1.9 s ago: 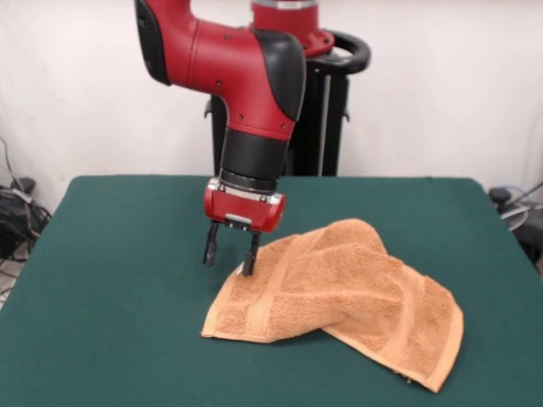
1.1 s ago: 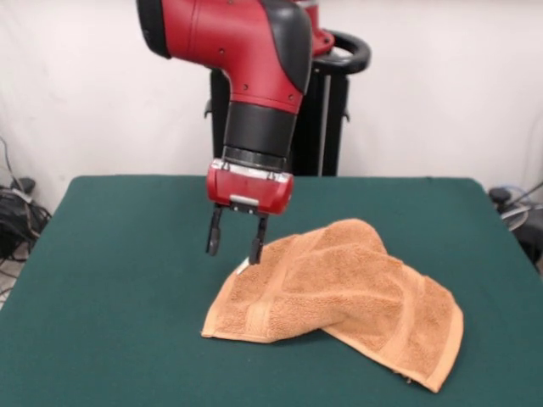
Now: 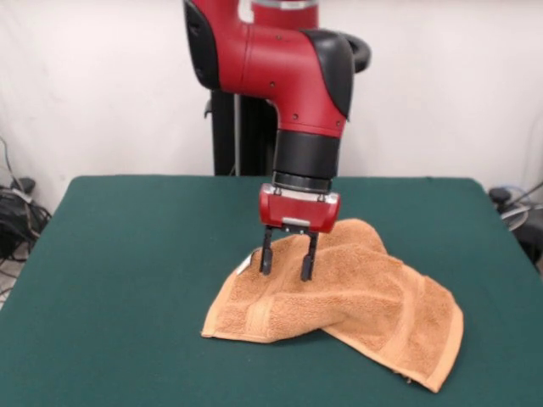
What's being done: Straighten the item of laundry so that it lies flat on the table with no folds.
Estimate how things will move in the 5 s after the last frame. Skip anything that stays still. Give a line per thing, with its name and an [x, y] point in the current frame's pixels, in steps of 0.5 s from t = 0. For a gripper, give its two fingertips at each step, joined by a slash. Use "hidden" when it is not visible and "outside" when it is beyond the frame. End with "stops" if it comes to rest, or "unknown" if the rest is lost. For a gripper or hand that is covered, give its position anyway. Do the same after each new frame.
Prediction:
orange towel: [338, 297] [338, 297] [338, 297] [340, 298] [338, 298] [336, 298] [333, 299] [331, 299] [329, 301] [325, 305] [325, 306]
gripper: [302, 276]/[273, 272] [285, 277]/[257, 272] [286, 289]/[258, 284] [304, 304]/[276, 300] [292, 302]/[292, 302] [289, 301]/[289, 301] [283, 304]/[275, 303] [282, 305]/[255, 299] [279, 309]/[252, 303] [257, 308]/[257, 308] [256, 308]/[256, 308]

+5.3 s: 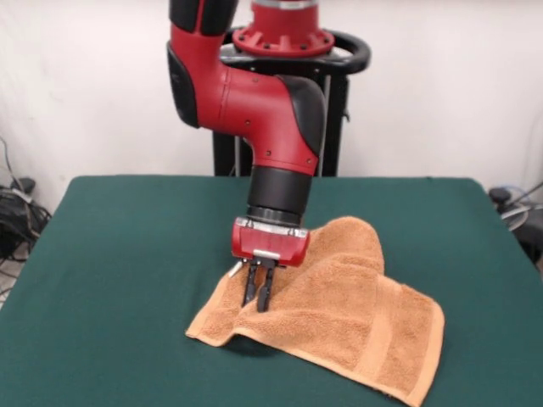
orange towel: [325, 306] [282, 303] [243, 300] [215, 295] [195, 284] [162, 271] [153, 270] [154, 271] [154, 272] [156, 276] [157, 277]
gripper: [256, 308]/[256, 308] [235, 301]/[235, 301] [171, 281]/[171, 281] [147, 271]/[147, 271] [128, 259]/[128, 259] [96, 252]/[96, 252] [83, 253]/[65, 244] [108, 239]/[84, 228] [153, 247]/[130, 238] [163, 257]/[140, 248] [163, 258]/[140, 249]

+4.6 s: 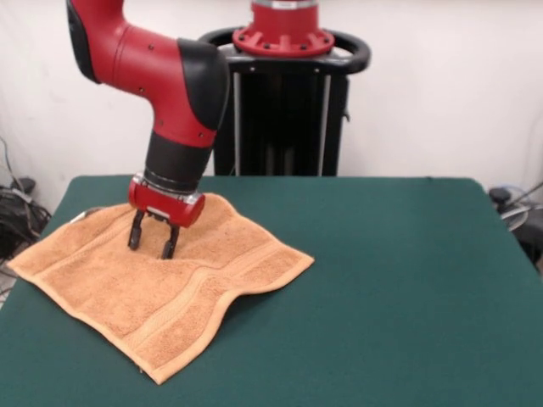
orange towel: [157, 277] [157, 277] [157, 277] [155, 278] [149, 280] [149, 282] [213, 312] [227, 319] [231, 320] [271, 329] [360, 340]
gripper: [163, 257]/[140, 248] [163, 259]/[141, 250] [162, 261]/[142, 253] [154, 265]/[140, 255] [147, 268]/[138, 256] [149, 269]/[139, 257] [222, 303]/[200, 293] [235, 302]/[210, 295] [237, 301]/[212, 296] [288, 317]/[260, 313] [374, 327]/[345, 325]

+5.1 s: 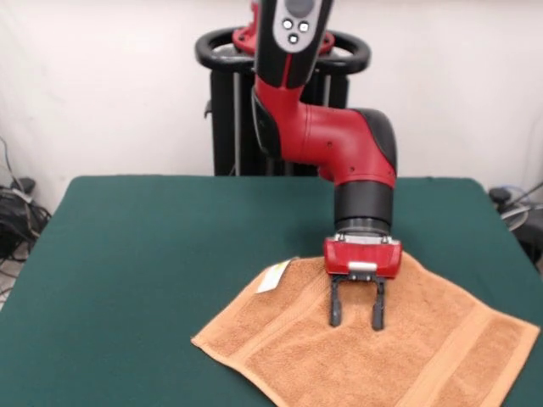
gripper: [372, 327]/[342, 325] [373, 326]/[343, 324] [334, 271]/[307, 266] [313, 207]/[288, 202] [309, 227]/[283, 221] [316, 265]/[289, 257] [330, 282]/[302, 274] [310, 276]/[310, 276] [228, 240]/[228, 240] [56, 164]/[56, 164] [58, 114]/[58, 114]

